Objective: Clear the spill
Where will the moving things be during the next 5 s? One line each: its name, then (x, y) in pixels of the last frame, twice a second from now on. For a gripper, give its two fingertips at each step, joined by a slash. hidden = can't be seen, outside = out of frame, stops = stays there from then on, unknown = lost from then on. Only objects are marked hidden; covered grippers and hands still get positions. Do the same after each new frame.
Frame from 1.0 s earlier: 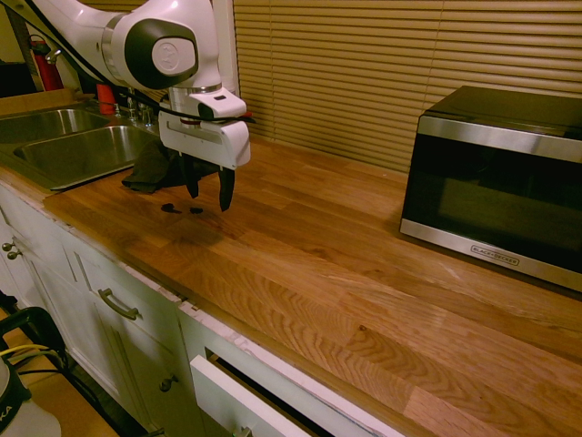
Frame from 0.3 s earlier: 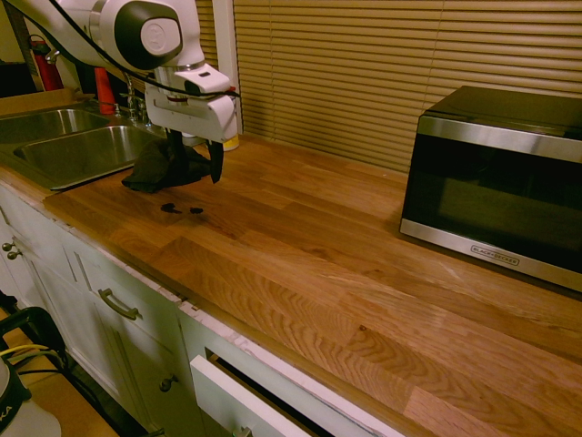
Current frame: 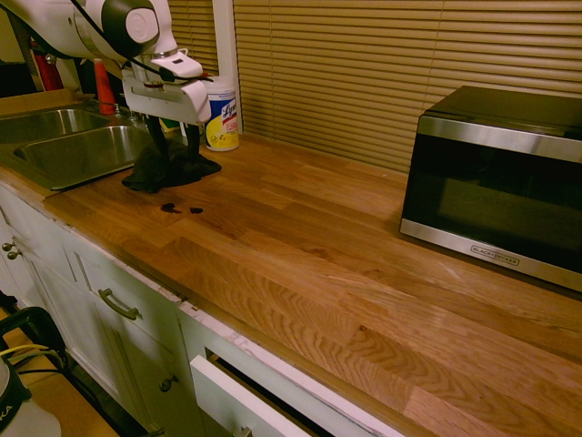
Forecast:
dark cloth: (169, 167) (169, 167) (169, 167) (169, 167) (169, 167) (170, 169) (172, 171) (173, 174) (176, 182) (183, 189) (197, 197)
robot gripper: (164, 155)/(193, 162) (150, 141)/(178, 148) (140, 138)/(167, 145) (142, 150)/(169, 155) (147, 155)/(172, 160) (153, 159)/(175, 164) (159, 162)/(175, 165) (165, 164)/(175, 166) (170, 169)/(179, 170) (181, 173)/(190, 175) (207, 179)/(216, 182)

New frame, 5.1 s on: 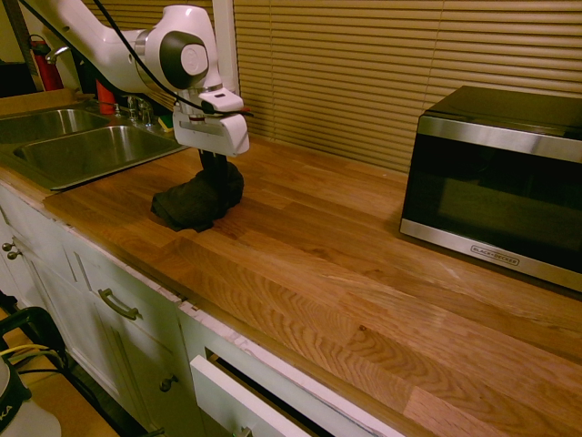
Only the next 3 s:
dark cloth: (199, 198) (218, 203) (210, 196) (193, 187) (173, 180) (153, 170) (152, 169)
robot gripper: (211, 179)/(220, 183) (231, 183)/(240, 186) (198, 176)/(207, 179) (174, 171)/(183, 173) (154, 165)/(162, 167) (136, 157)/(144, 159) (133, 157)/(144, 158)

